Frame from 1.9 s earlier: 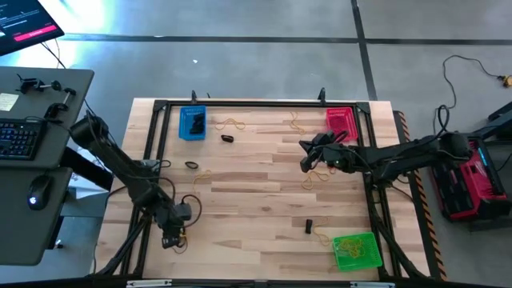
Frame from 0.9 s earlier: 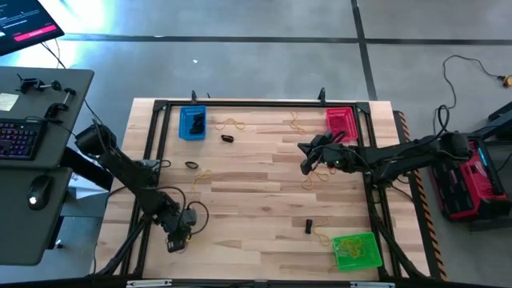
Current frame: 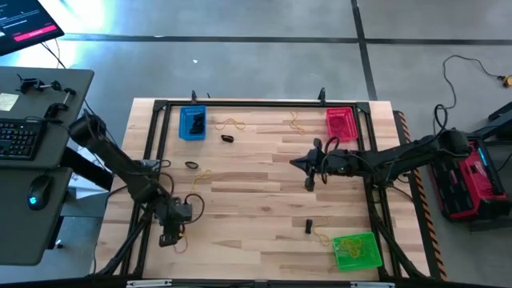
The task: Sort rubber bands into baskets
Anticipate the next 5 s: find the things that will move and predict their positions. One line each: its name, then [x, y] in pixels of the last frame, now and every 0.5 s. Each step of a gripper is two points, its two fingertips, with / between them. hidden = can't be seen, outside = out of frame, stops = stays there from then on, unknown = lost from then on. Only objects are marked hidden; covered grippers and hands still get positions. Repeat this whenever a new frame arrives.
red rubber band: [181, 242] [188, 232] [196, 224] [202, 226] stops
black rubber band: hidden hidden [206, 217] [224, 225] [231, 227] [233, 228] [233, 228] hidden hidden hidden hidden
robot's left gripper: [179, 234]/[179, 234] [198, 213]/[198, 213] [205, 217]/[205, 217] [207, 214]/[206, 215] [217, 217]/[216, 220] [230, 218]/[226, 223] [230, 229]/[225, 233] [230, 227]/[228, 229] [228, 201]/[228, 201] [207, 149]/[207, 149] [192, 127]/[192, 127]

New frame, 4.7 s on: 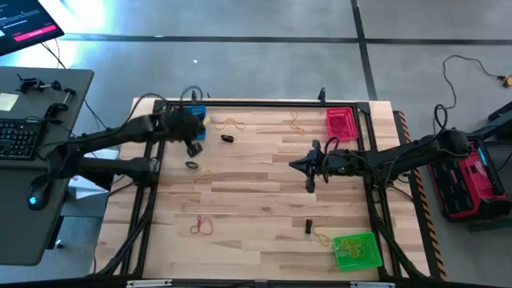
robot's left gripper: [199, 133]/[199, 133] [192, 127]/[192, 127] [193, 121]/[193, 121] [193, 122]/[193, 122] [191, 119]/[193, 123] [198, 116]/[202, 122] [217, 139]/[219, 146] [236, 159]/[237, 168] [237, 178]/[236, 187] [236, 185]/[235, 194] [235, 188]/[234, 197]
robot's right gripper: [289, 165]/[289, 165] [289, 165]/[289, 165] [289, 165]/[289, 165] [290, 165]/[290, 165] [290, 165]/[290, 165] [289, 163]/[289, 163] [282, 166]/[282, 166] [284, 177]/[285, 174] [303, 205]/[305, 198] [317, 229]/[318, 221] [319, 230]/[320, 222]

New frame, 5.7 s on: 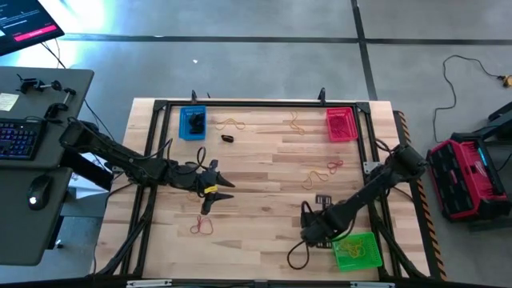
robot's left gripper: [235, 188]/[234, 197] [235, 188]/[234, 197] [235, 188]/[234, 197] [235, 188]/[234, 197] [235, 188]/[234, 197] [235, 188]/[234, 197] [235, 188]/[234, 197] [235, 188]/[234, 197] [235, 188]/[234, 197] [234, 189]/[233, 198] [230, 198]/[228, 206]
robot's right gripper: [319, 223]/[319, 223] [325, 224]/[325, 224] [352, 242]/[352, 242] [372, 250]/[372, 250] [365, 246]/[365, 246] [335, 227]/[335, 227] [354, 235]/[354, 235] [365, 238]/[365, 238] [361, 244]/[361, 244] [358, 247]/[358, 247] [348, 239]/[351, 234]

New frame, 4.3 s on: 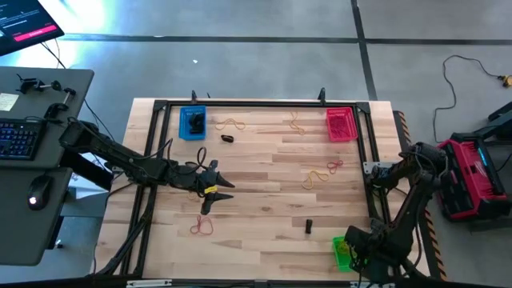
red rubber band: [202, 226] [202, 226] [202, 226] [202, 226] [202, 226] [202, 226] [202, 225] [214, 221] [237, 205] [247, 197] [250, 196]
robot's left gripper: [235, 188]/[234, 197] [234, 190]/[233, 199] [220, 213]/[219, 217] [201, 232]/[201, 233] [196, 231]/[197, 233] [196, 223]/[200, 228] [198, 220]/[200, 224] [215, 217]/[215, 217] [241, 200]/[241, 200] [247, 192]/[247, 192] [248, 193]/[248, 194]
robot's right gripper: [358, 246]/[358, 246] [356, 245]/[359, 240] [327, 223]/[327, 222] [289, 216]/[289, 216] [277, 207]/[277, 207] [277, 205]/[277, 205] [276, 205]/[276, 205] [268, 204]/[269, 203] [256, 204]/[258, 196] [246, 198]/[248, 189] [247, 194]/[247, 193]

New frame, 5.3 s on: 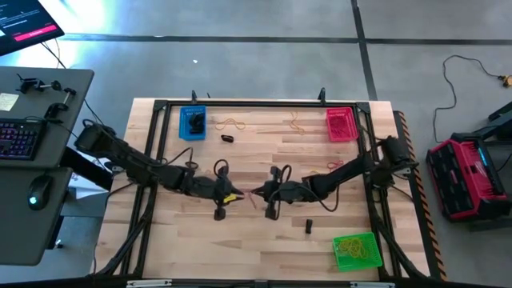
red rubber band: [250, 198] [267, 172] [300, 140] [328, 123] [336, 123] [337, 126] stops
robot's left gripper: [244, 195]/[244, 198] [239, 193]/[239, 200] [242, 190]/[242, 190] [252, 179]/[252, 179] [248, 173]/[248, 173] [248, 170]/[248, 170] [243, 161]/[243, 161] [230, 141]/[230, 141] [229, 137]/[229, 137] [228, 131]/[229, 136] [230, 120]/[231, 124]
robot's right gripper: [252, 192]/[252, 192] [265, 173]/[265, 173] [302, 128]/[302, 128] [343, 101]/[343, 101] [347, 107]/[347, 107] [344, 124]/[344, 124] [342, 127]/[345, 126] [337, 126]/[338, 126] [327, 124]/[327, 124] [311, 130]/[311, 130] [306, 135]/[306, 135]

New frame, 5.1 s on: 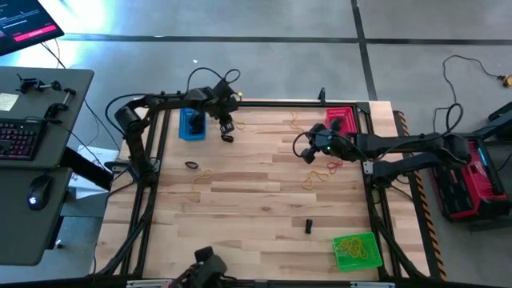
yellow rubber band: [230, 124] [230, 124] [230, 124] [230, 124] [230, 124] [230, 124] [230, 124] [232, 124] [235, 125] [250, 136] [258, 149]
robot's left gripper: [230, 117]/[231, 122] [227, 117]/[228, 121] [227, 119]/[228, 123] [229, 118]/[229, 119] [234, 119]/[234, 120] [226, 118]/[228, 122] [224, 120]/[225, 122] [225, 122]/[225, 123] [231, 118]/[231, 118] [247, 129]/[247, 129] [258, 145]/[258, 145]
robot's right gripper: [306, 135]/[306, 135] [305, 138]/[305, 138] [304, 139]/[304, 139] [301, 145]/[301, 145] [297, 152]/[297, 152] [296, 153]/[297, 151] [296, 153]/[297, 151] [296, 153]/[297, 151] [294, 154]/[295, 152] [271, 158]/[272, 155] [263, 152]/[267, 146]

